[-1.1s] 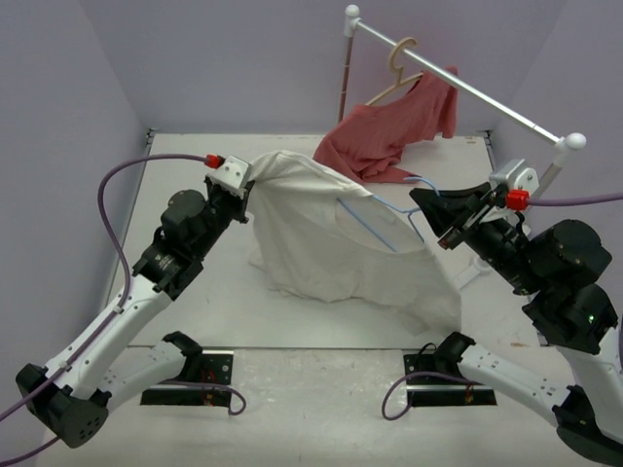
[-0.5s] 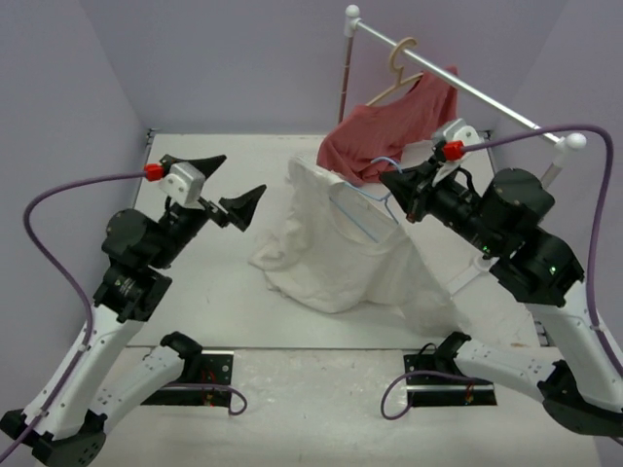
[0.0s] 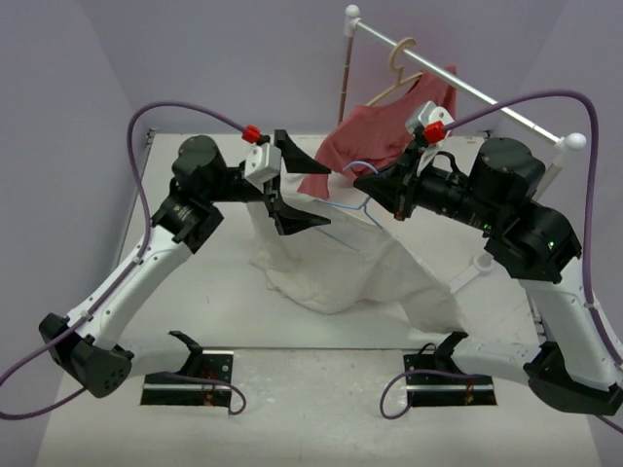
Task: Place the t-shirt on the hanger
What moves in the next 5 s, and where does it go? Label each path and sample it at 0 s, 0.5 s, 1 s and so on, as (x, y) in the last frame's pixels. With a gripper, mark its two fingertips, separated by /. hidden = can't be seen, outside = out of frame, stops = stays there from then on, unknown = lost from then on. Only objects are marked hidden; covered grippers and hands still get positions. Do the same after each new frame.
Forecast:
white t-shirt: (349, 263) (345, 263) (344, 264) (343, 265) (346, 272) (394, 295) (410, 288) (420, 235) (419, 237) (425, 237) (426, 225)
blue hanger: (349, 223) (343, 229) (339, 229) (335, 229) (333, 222) (420, 237) (471, 223) (482, 155) (472, 153) (465, 155) (454, 163)
robot's left gripper: (330, 172)/(329, 219) (348, 207)/(344, 221) (347, 220)/(347, 220) (334, 221)/(333, 221) (334, 210)/(334, 211) (245, 88)/(287, 112) (214, 132)/(257, 144) (222, 204)/(259, 219) (219, 229)/(253, 245) (224, 234)/(257, 251) (226, 235)/(259, 252)
robot's right gripper: (357, 180)/(357, 180) (354, 189)/(354, 189) (353, 193)/(356, 188) (389, 271)/(406, 233) (379, 270)/(385, 254) (427, 272)/(438, 263) (466, 248)/(482, 246) (464, 170)/(482, 170) (447, 151)/(466, 154) (450, 152)/(468, 155) (425, 181)/(440, 183)

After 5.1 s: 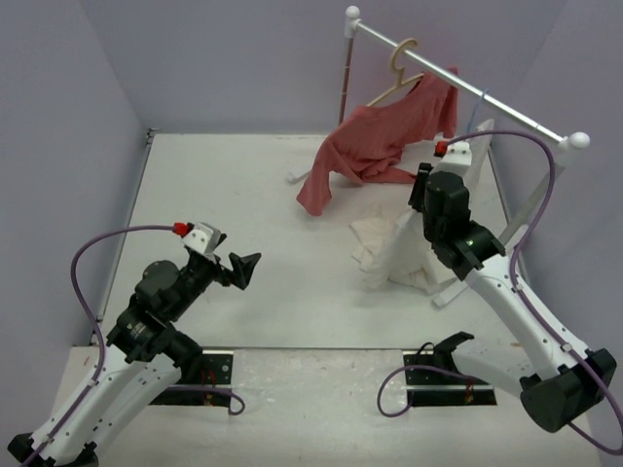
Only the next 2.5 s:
robot's left gripper: (227, 235)/(259, 253) (220, 233)/(254, 248) (183, 234)/(222, 231) (148, 228)/(188, 216) (149, 243)/(188, 231) (155, 244)/(194, 234)
robot's right gripper: (421, 182)/(435, 184) (409, 181)/(442, 187) (424, 190)/(465, 197) (473, 227)/(518, 236) (483, 267)/(526, 274) (483, 267)/(526, 274)

